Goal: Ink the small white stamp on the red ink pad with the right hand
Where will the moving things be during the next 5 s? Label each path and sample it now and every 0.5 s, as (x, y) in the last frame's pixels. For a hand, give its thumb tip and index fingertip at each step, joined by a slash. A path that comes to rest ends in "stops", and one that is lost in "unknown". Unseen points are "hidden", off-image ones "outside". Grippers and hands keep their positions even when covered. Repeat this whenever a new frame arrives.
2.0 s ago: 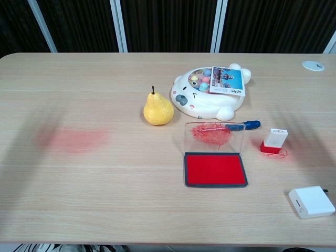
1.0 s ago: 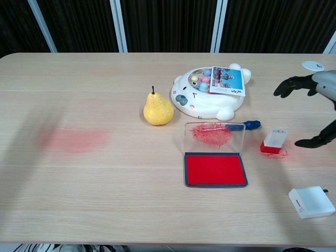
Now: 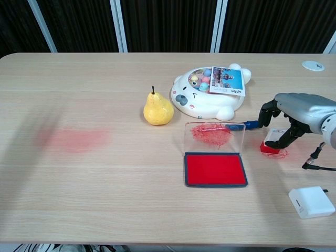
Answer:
small white stamp with red base: (274, 141) (273, 141) (275, 141) (274, 136) (270, 134) (241, 158) (212, 161) (206, 164) (205, 160) stops
right robot hand: (266, 143)/(260, 127) (269, 142)/(265, 132) (272, 143)/(269, 135) (271, 139)/(268, 130) (268, 138)/(263, 129) (239, 164)/(233, 152) (209, 166)/(204, 155) (204, 170)/(198, 157) (203, 166)/(197, 154) stops

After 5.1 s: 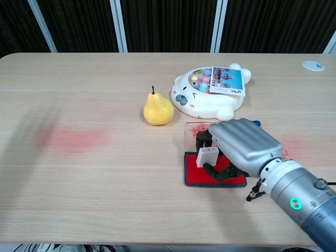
small white stamp with red base: (207, 160) (247, 138) (262, 143) (261, 144) (264, 144) (266, 145) (266, 146) stops
right robot hand: (205, 165)/(199, 153) (245, 143)/(239, 131) (260, 147)/(255, 137) (259, 148)/(255, 138) (261, 148)/(257, 138) (264, 149)/(259, 139) (264, 150)/(260, 140) (265, 152)/(261, 142) (266, 154)/(261, 143) (266, 157)/(255, 130) (270, 149)/(255, 102)

